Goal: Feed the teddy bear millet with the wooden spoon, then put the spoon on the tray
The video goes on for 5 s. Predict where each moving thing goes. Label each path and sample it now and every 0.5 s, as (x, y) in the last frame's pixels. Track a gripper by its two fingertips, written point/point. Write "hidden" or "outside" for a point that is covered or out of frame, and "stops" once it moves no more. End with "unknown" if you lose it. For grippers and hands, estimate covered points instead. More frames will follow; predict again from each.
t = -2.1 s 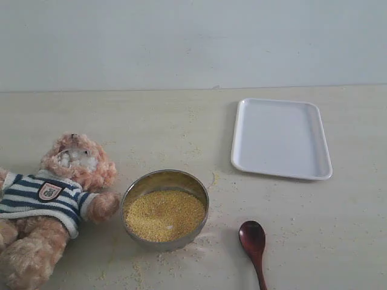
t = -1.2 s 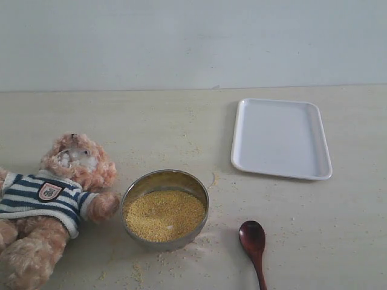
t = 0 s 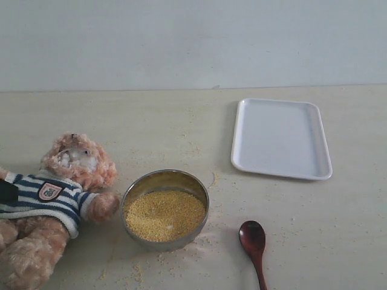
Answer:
teddy bear in striped sweater: (51, 204) (51, 204) (53, 204) (55, 200) (57, 191) (59, 181) (60, 170) stops
robot's left gripper: outside/(19, 194) (11, 217)/(47, 193) (29, 219)/(58, 188) (48, 206)/(55, 193) outside (13, 155)/(17, 139) (58, 181)/(60, 164) (59, 182)/(60, 164) (58, 178)/(59, 161) stops
robot's right gripper: outside outside outside outside outside outside outside outside outside outside (361, 150)/(363, 149)

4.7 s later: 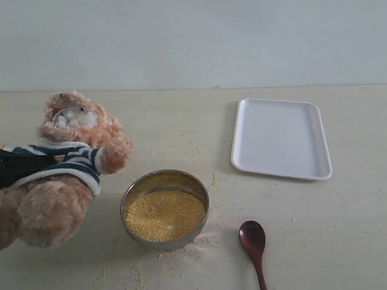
dark wooden spoon: (256, 256) (256, 256) (256, 256) (256, 256) (256, 256) (257, 256) (254, 257) (267, 225) (257, 118) (246, 128) (210, 176)
robot's right gripper: outside (311, 211)/(312, 210) (278, 276)/(279, 275) outside/(292, 284) outside/(283, 271) outside/(283, 288) outside (266, 267)/(274, 264) (249, 123)/(256, 119) (288, 135)/(290, 126) (225, 185)/(224, 175)

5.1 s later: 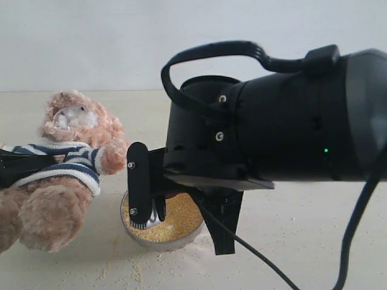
teddy bear in striped sweater: (60, 171) (60, 171) (60, 171) (60, 171) (60, 171) (60, 171) (60, 171) (60, 171) (60, 171) (60, 176) (65, 200)
dark wooden spoon: (201, 184) (203, 213) (201, 214) (208, 207) (198, 202) (198, 216) (198, 220) (198, 223) (207, 217) (214, 226) (191, 178)
robot's left gripper: (58, 177)/(59, 161) (58, 177)/(59, 161) (58, 177)/(59, 161) (58, 177)/(59, 161) (58, 177)/(59, 161) (58, 177)/(59, 161) (58, 177)/(59, 161) (58, 177)/(59, 161) (58, 177)/(59, 161) (58, 177)/(60, 161) (65, 211)/(68, 193)
robot's right gripper: (219, 189)/(218, 179) (220, 219)/(218, 208) (219, 224)/(218, 214) (226, 216)/(226, 206) (214, 212)/(215, 202) (216, 228)/(217, 218) (214, 230)/(216, 220) (213, 239)/(216, 229) (217, 232)/(222, 223) (215, 240)/(221, 232) (216, 209)/(222, 202)

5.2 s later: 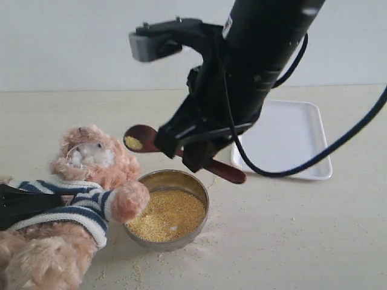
teddy bear in striped sweater: (67, 211) (67, 211) (66, 207) (65, 204) (63, 201) (62, 197) (61, 194) (61, 190) (55, 180) (48, 168) (48, 168)
dark wooden spoon: (179, 153) (121, 126) (111, 130) (113, 131) (117, 137) (134, 134) (155, 129) (175, 124) (181, 160) (184, 206) (181, 213)
robot's left gripper: (63, 218)/(66, 201) (63, 217)/(66, 200) (63, 213)/(66, 195) (62, 209)/(65, 191) (61, 205)/(64, 188) (61, 205)/(63, 188) (61, 205)/(64, 188) (59, 198)/(61, 181) (39, 175)/(40, 158) stops
robot's right gripper: (188, 168)/(195, 162) (129, 139)/(138, 135) (127, 147)/(135, 143) (127, 134)/(132, 128) (140, 149)/(143, 142) (132, 131)/(133, 122) (150, 118)/(151, 108) (193, 119)/(195, 111) (220, 178)/(221, 170) (200, 213)/(201, 204) (195, 222)/(196, 212)

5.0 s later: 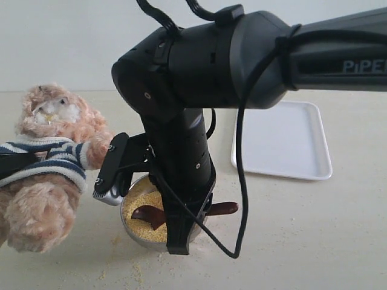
teddy bear in striped sweater: (48, 168) (48, 169) (48, 169) (48, 169) (49, 170) (49, 170) (50, 178) (52, 188) (53, 198) (58, 212) (59, 213)
dark wooden spoon: (181, 213) (180, 215) (182, 214) (184, 213) (190, 204) (196, 194) (193, 184) (187, 174) (181, 164) (136, 133) (120, 135)
robot's left gripper: (39, 175)/(40, 158) (40, 176)/(41, 159) (40, 176)/(41, 159) (40, 176)/(41, 159) (40, 176)/(41, 159) (40, 176)/(41, 159) (43, 183)/(45, 168) (47, 194)/(49, 179) (48, 202)/(52, 187) (54, 222)/(57, 206) (54, 223)/(57, 206)
robot's right gripper: (195, 222)/(196, 212) (194, 223)/(195, 214) (194, 224)/(196, 215) (196, 222)/(198, 213) (207, 209)/(209, 200) (212, 202)/(214, 194) (212, 201)/(214, 193) (203, 188)/(205, 179) (195, 180)/(199, 173) (147, 144)/(154, 139) (134, 141)/(141, 136)

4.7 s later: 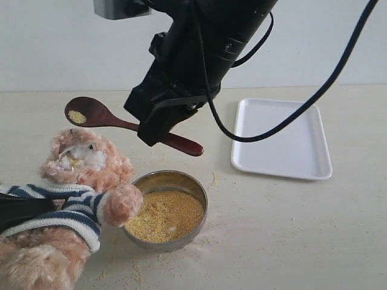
teddy bear in striped sweater: (59, 213) (59, 213) (59, 210) (59, 210) (58, 209) (54, 198) (53, 196) (53, 195) stops
dark wooden spoon: (127, 126) (115, 141) (116, 150) (116, 141) (137, 125) (173, 137) (181, 173) (176, 188) (173, 197) (186, 211) (193, 220)
robot's left gripper: (54, 223)/(57, 206) (54, 223)/(57, 205) (54, 220)/(56, 202) (54, 219)/(56, 202) (53, 219)/(56, 202) (47, 203)/(49, 185) (44, 202)/(47, 185) (45, 201)/(47, 184) (46, 197)/(48, 181) stops
robot's right gripper: (143, 139)/(149, 134) (131, 155)/(137, 149) (134, 162)/(137, 154) (135, 149)/(136, 139) (140, 140)/(142, 130) (195, 148)/(199, 141) (190, 190)/(192, 182) (187, 198)/(191, 190) (183, 207)/(187, 199) (211, 224)/(214, 215) (205, 231)/(209, 222)

